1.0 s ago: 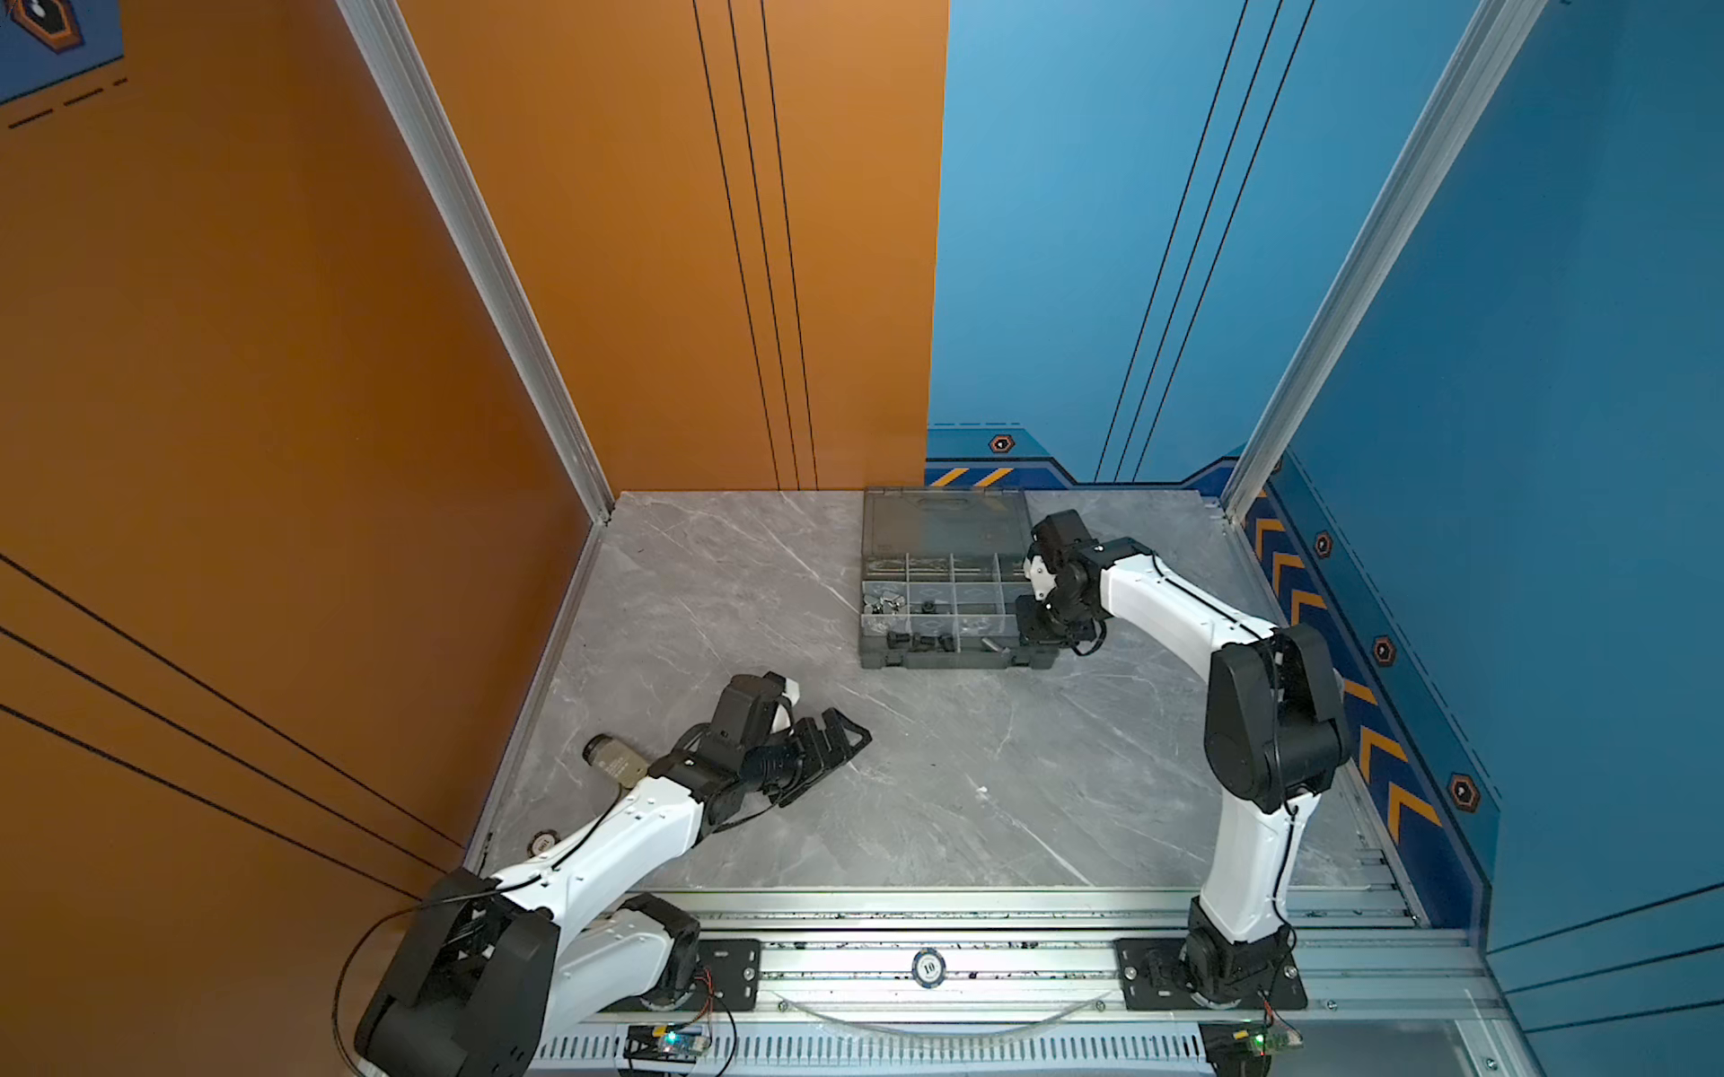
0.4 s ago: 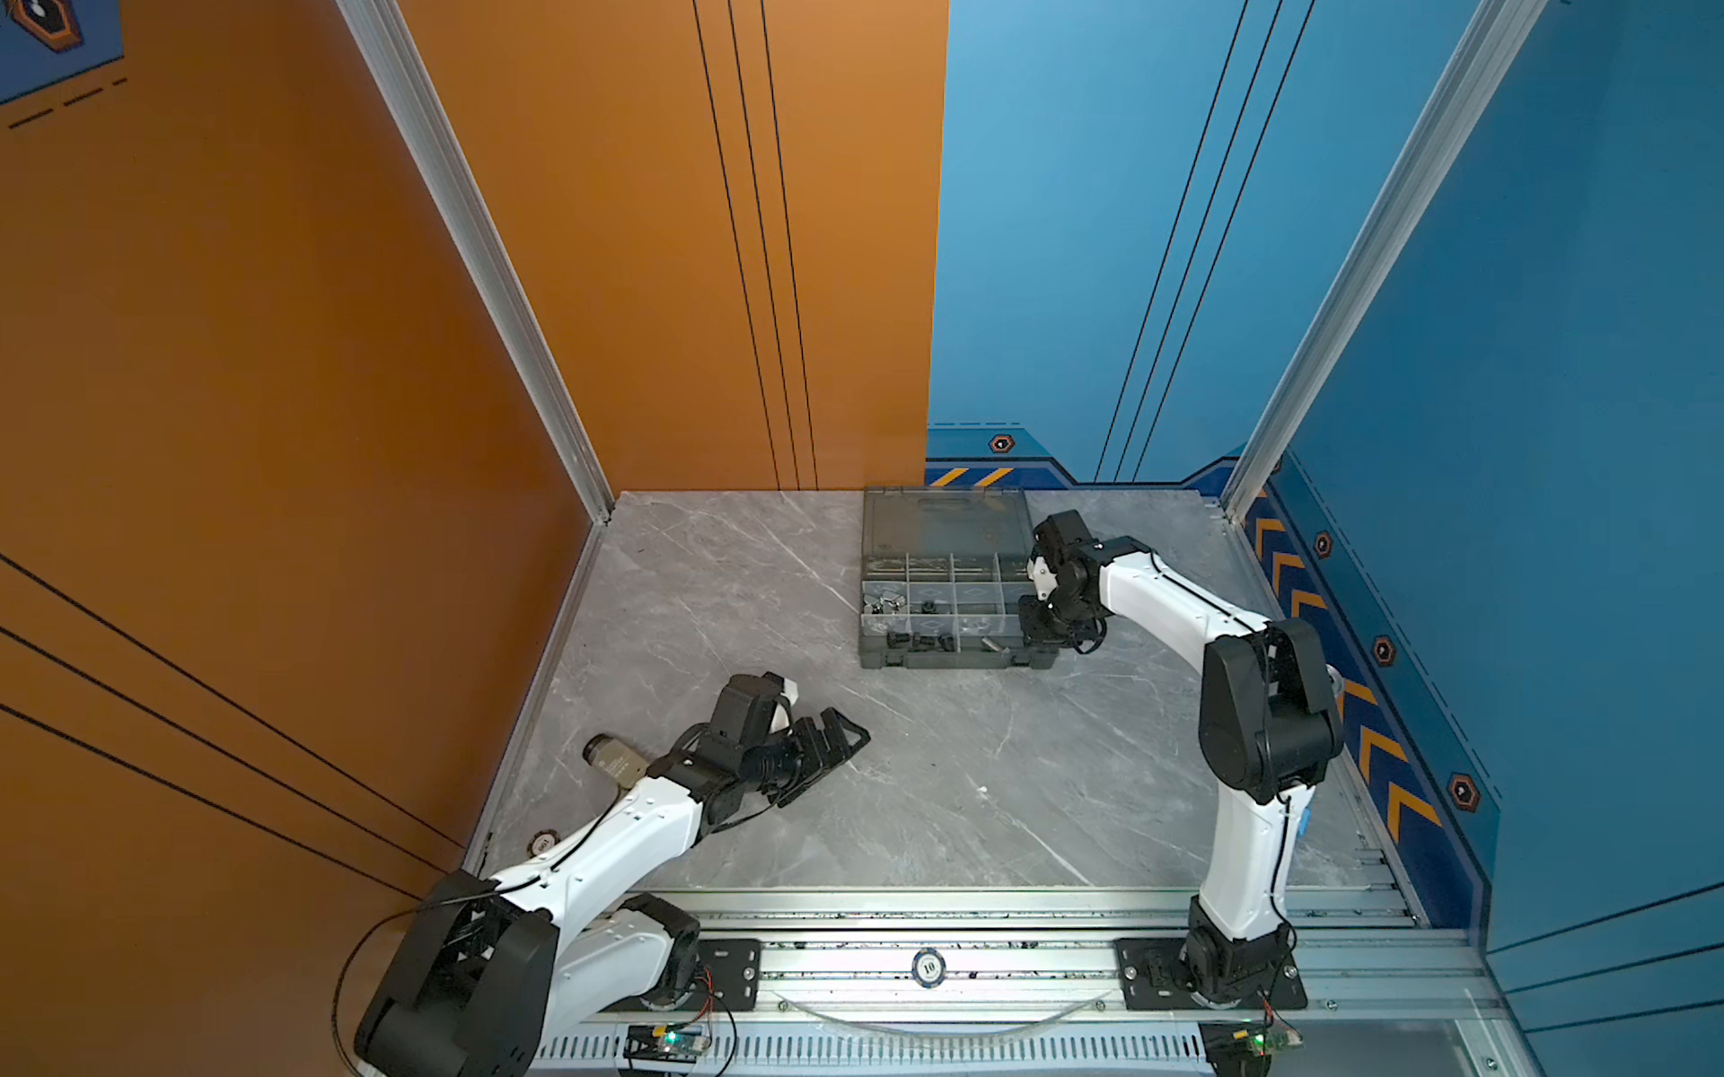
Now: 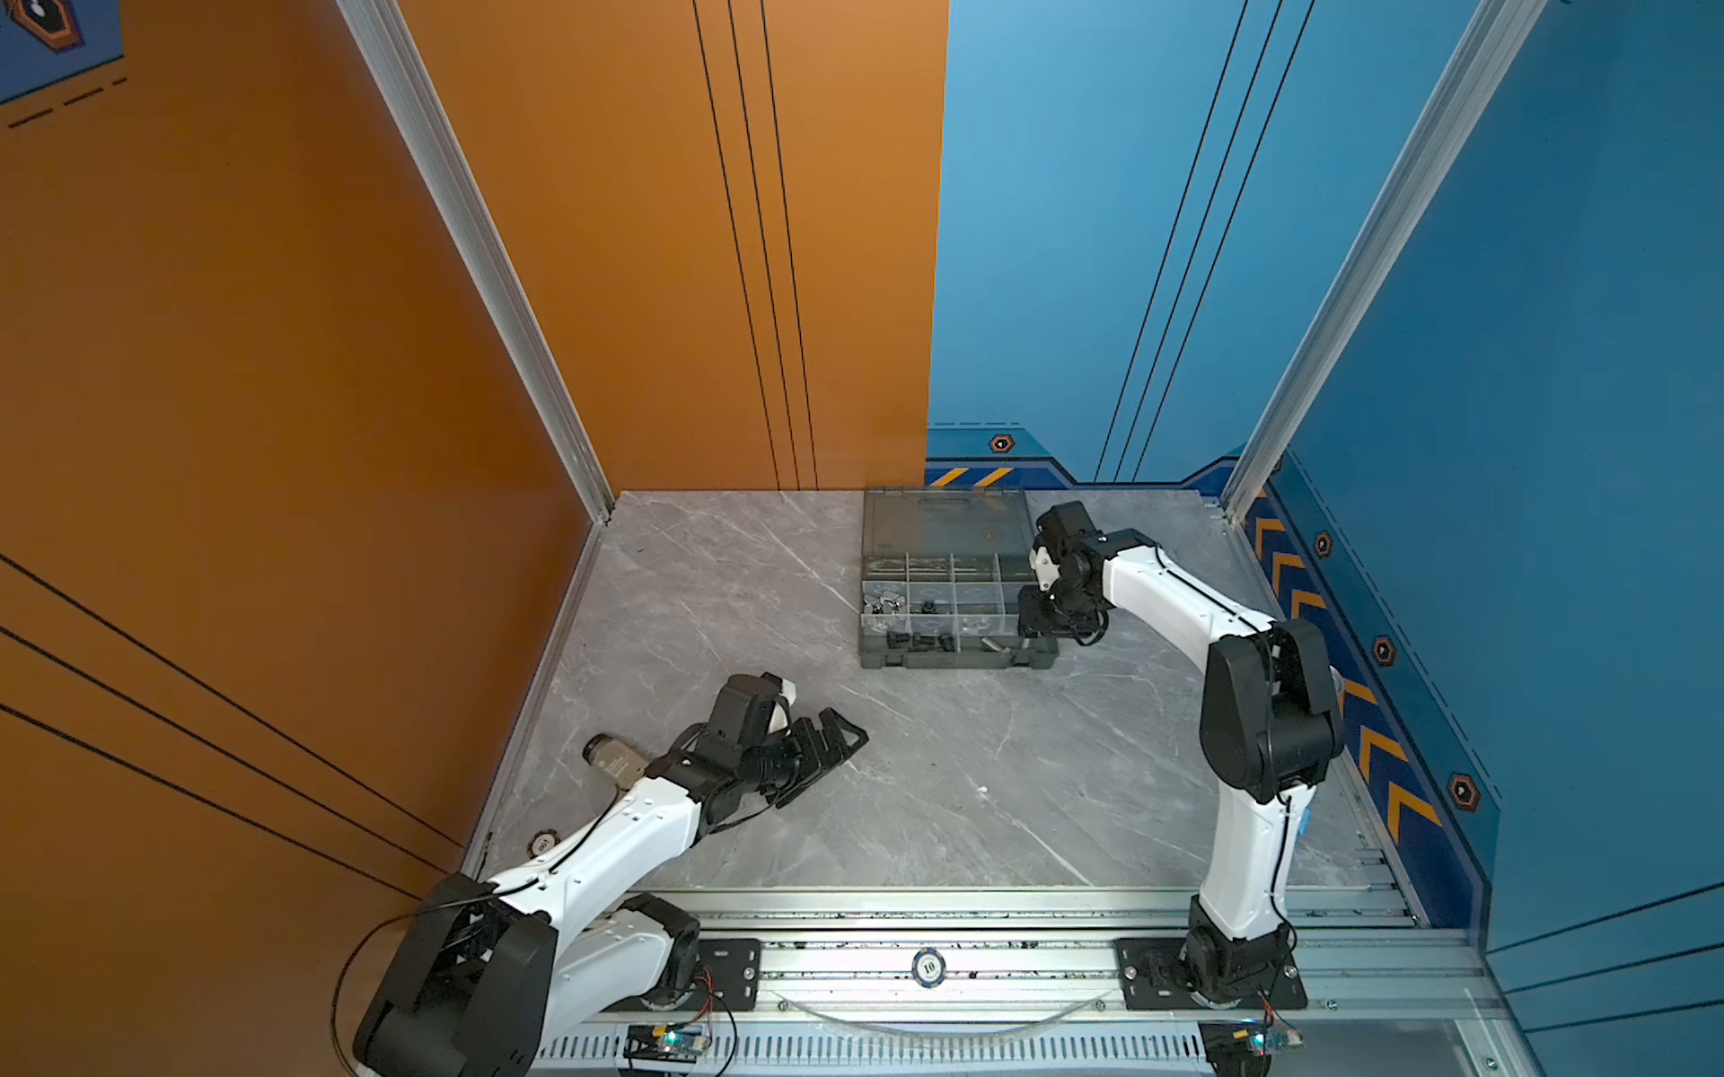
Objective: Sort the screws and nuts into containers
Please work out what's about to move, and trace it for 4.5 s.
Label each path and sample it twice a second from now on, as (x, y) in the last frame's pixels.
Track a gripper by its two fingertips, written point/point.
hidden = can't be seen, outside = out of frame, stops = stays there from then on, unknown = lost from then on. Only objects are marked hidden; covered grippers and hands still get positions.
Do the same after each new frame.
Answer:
robot's left gripper: (821, 771)/(866, 737) (809, 730)/(858, 700) (783, 687)/(839, 666) (759, 656)/(815, 639) (691, 649)/(755, 644) (677, 654)/(741, 650) stops
robot's right gripper: (1021, 632)/(1051, 632) (1049, 642)/(1082, 638) (1094, 639)/(1127, 637) (1110, 646)/(1145, 646) (1116, 638)/(1153, 639) (1123, 650)/(1164, 652) (1122, 640)/(1169, 644) stops

